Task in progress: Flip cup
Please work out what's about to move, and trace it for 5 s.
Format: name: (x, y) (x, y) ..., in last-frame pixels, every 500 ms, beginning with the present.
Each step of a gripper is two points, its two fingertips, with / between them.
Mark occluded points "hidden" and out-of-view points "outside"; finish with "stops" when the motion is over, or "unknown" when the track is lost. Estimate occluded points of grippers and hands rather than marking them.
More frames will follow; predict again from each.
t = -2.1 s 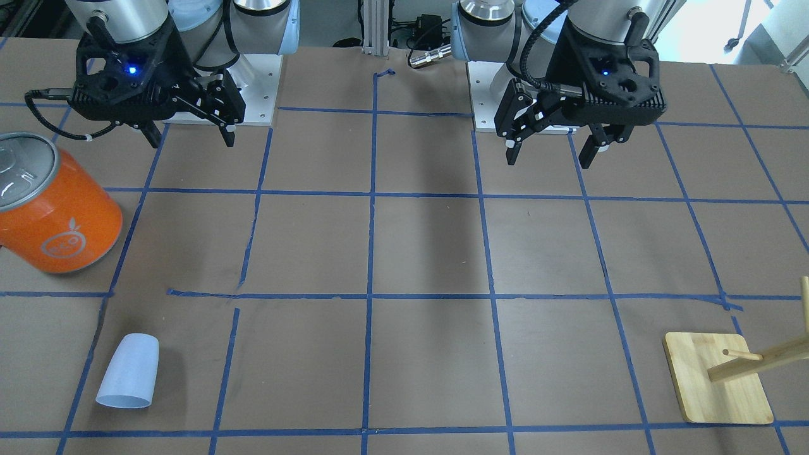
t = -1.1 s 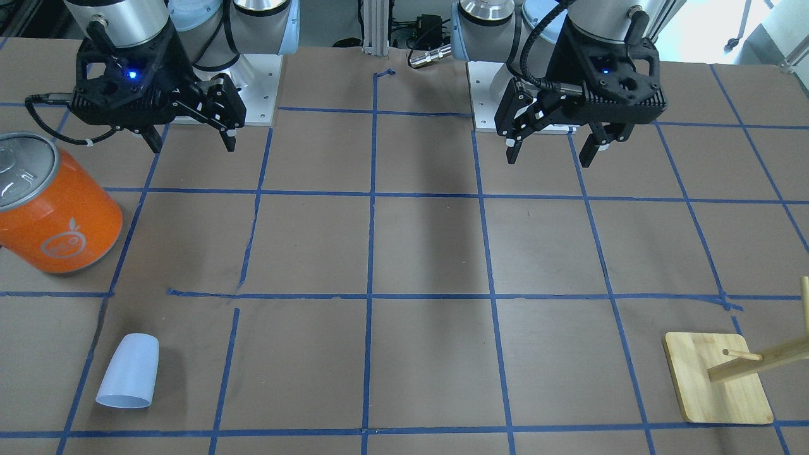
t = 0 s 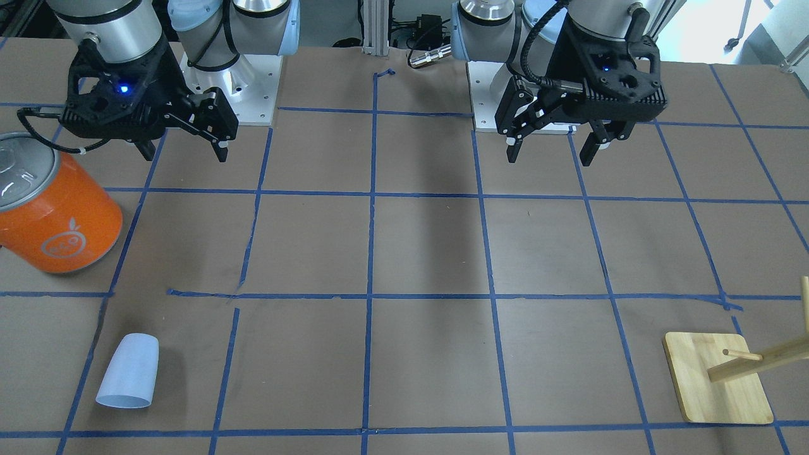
light blue cup: (129, 372) (129, 372) (129, 372) (129, 372) (129, 372) (128, 372) (126, 372) (146, 374) (200, 378) (254, 383) (328, 359)
robot's right gripper: (222, 156)/(155, 155) (169, 177)/(105, 169) (146, 232)/(89, 220) (131, 320)/(70, 317) (141, 358)/(83, 359) (154, 371)/(99, 373) (155, 383)/(102, 385) (152, 386)/(107, 388) (185, 389)/(137, 396) (302, 370)/(259, 395) (376, 343)/(364, 381)

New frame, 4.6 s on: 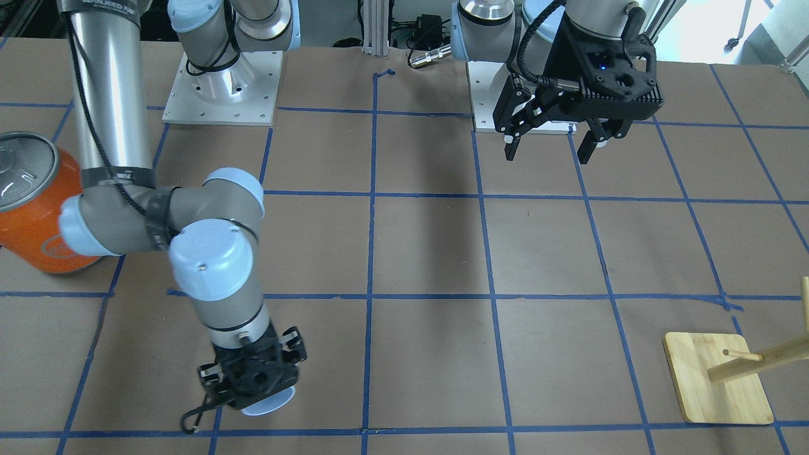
light blue cup: (259, 383) (336, 356) (409, 331) (412, 328) (416, 326) stops
robot's left gripper: (577, 161)/(511, 158) (577, 160)/(511, 157) (577, 159)/(511, 156) (577, 160)/(510, 157) (576, 158)/(510, 155) (576, 157)/(510, 154) (572, 159)/(507, 155) (569, 192)/(507, 186) (515, 275)/(464, 265) (473, 317)/(432, 309) (443, 320)/(410, 315)
robot's right gripper: (312, 367)/(272, 394) (381, 340)/(374, 379) (417, 319)/(426, 353) (424, 313)/(435, 345) (421, 312)/(433, 344) (419, 307)/(432, 345) (424, 304)/(433, 344) (380, 296)/(352, 339) (251, 279)/(188, 304) (223, 195)/(156, 198) (213, 194)/(146, 193)

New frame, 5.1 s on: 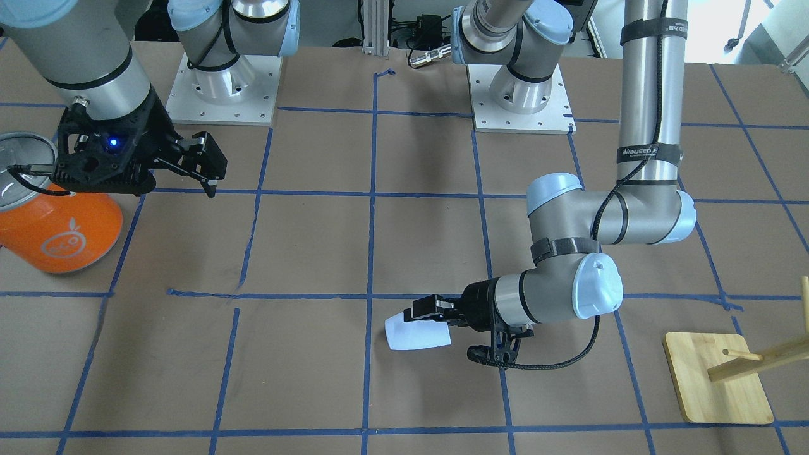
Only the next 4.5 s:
light blue cup: (418, 330) (402, 325) (410, 325) (485, 355) (547, 376) (564, 370) (580, 364) stops
robot's left gripper: (434, 320)/(404, 315) (400, 316)/(399, 316) (419, 319)/(417, 319) (494, 348)/(491, 348) (529, 365)/(526, 364) (551, 354)/(549, 354) (566, 347)/(563, 346) (586, 347)/(555, 341) (607, 298)/(542, 285) (599, 202)/(529, 193)
robot's right gripper: (211, 192)/(144, 190) (209, 172)/(141, 171) (206, 169)/(137, 168) (207, 167)/(138, 166) (209, 163)/(141, 161) (211, 160)/(143, 159) (211, 157)/(144, 155) (210, 156)/(142, 154) (211, 160)/(144, 158) (215, 162)/(149, 161)

